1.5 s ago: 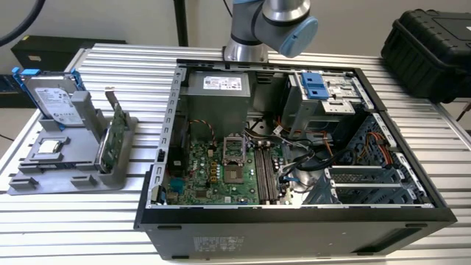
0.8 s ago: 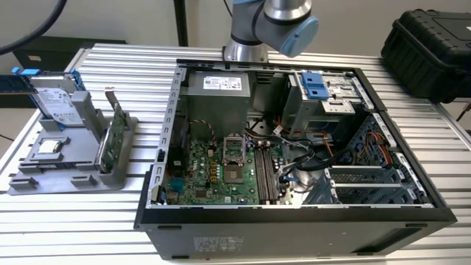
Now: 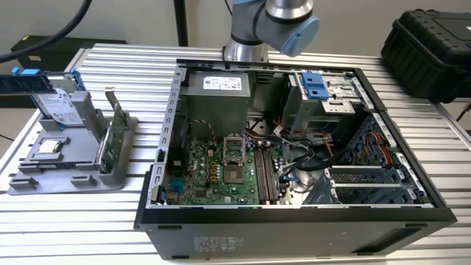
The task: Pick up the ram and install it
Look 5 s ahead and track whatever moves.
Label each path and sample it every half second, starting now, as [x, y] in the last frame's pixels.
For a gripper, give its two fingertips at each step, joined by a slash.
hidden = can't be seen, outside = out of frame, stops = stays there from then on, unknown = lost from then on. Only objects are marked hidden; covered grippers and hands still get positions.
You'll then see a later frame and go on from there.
RAM stick: [24, 84] [27, 84] [29, 85] [31, 85] [40, 86] [51, 86] [62, 87] [74, 87] [86, 88] [96, 88] [105, 88]
gripper: outside [5, 86]/[5, 86] [18, 86]/[18, 86] [30, 86]/[30, 86] [40, 87]/[40, 87] [52, 87]/[52, 87] [64, 87]/[64, 87] [74, 88]/[74, 88] [88, 88]/[88, 88] [98, 88]/[98, 88] [107, 88]/[107, 88]

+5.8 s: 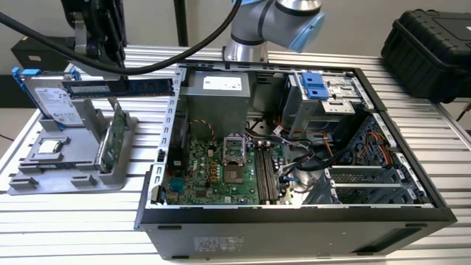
RAM stick: [119, 88] [126, 88] [134, 88] [143, 89] [151, 89] [157, 89] [163, 89] [168, 89] [173, 89] [178, 90] [182, 90]
gripper: [121, 89]/[121, 89] [129, 89]/[129, 89] [137, 89]/[137, 89] [145, 89]/[145, 89] [153, 90]/[153, 90] [160, 90]/[160, 90] [165, 90]/[165, 90] [169, 90]/[169, 90] [174, 90]/[174, 90] [179, 90]/[179, 90] [184, 90]/[184, 90]

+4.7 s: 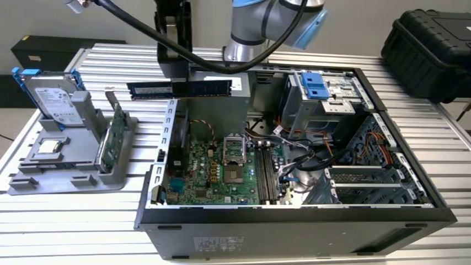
RAM stick: [180, 90] [184, 90] [189, 90] [194, 90] [198, 90] [203, 91] [209, 91] [218, 91] [226, 91] [234, 91] [240, 91]
gripper: [181, 90]/[181, 90] [186, 90]/[186, 90] [191, 91]/[191, 91] [195, 91]/[195, 91] [200, 91]/[200, 91] [205, 91]/[205, 91] [211, 91]/[211, 91] [218, 91]/[218, 91] [227, 91]/[227, 91] [235, 92]/[235, 92] [241, 92]/[241, 92]

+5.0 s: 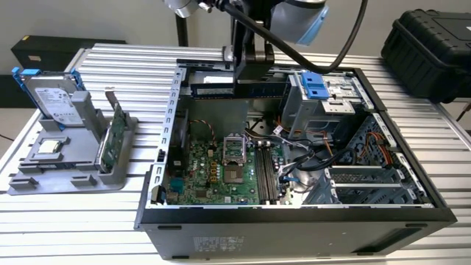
RAM stick: [240, 91] [248, 91] [256, 92] [264, 92] [273, 92] [280, 92] [287, 92] [295, 93] [302, 93] stops
gripper: [241, 92]/[241, 92] [249, 92]/[249, 92] [257, 92]/[257, 92] [265, 92]/[265, 92] [273, 92]/[273, 92] [280, 93]/[280, 93] [288, 93]/[288, 93] [295, 93]/[295, 93] [301, 93]/[301, 93] stops

